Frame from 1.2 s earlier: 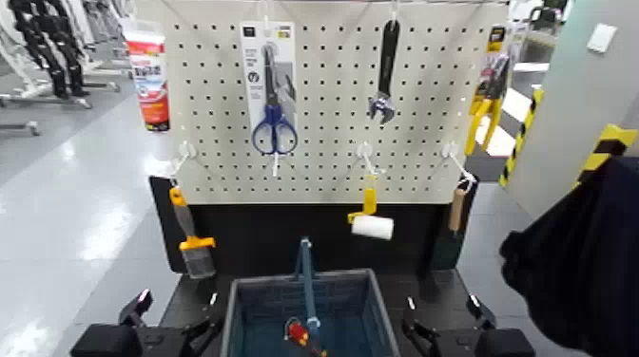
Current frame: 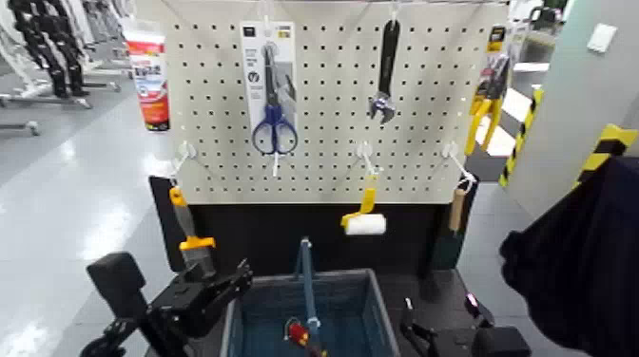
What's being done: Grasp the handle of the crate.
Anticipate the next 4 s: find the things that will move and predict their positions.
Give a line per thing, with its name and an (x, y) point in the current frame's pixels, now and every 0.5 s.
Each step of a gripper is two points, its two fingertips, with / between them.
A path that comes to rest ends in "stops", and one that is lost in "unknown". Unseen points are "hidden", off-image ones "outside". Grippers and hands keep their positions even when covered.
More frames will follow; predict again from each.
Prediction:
robot's left gripper: (200, 270)/(246, 266) (240, 281)/(269, 264) (274, 291)/(289, 267) (292, 289)/(300, 262) (312, 282)/(313, 266) (316, 276)/(316, 274) (321, 276)/(321, 274) (323, 286)/(323, 284) (318, 287)/(318, 284)

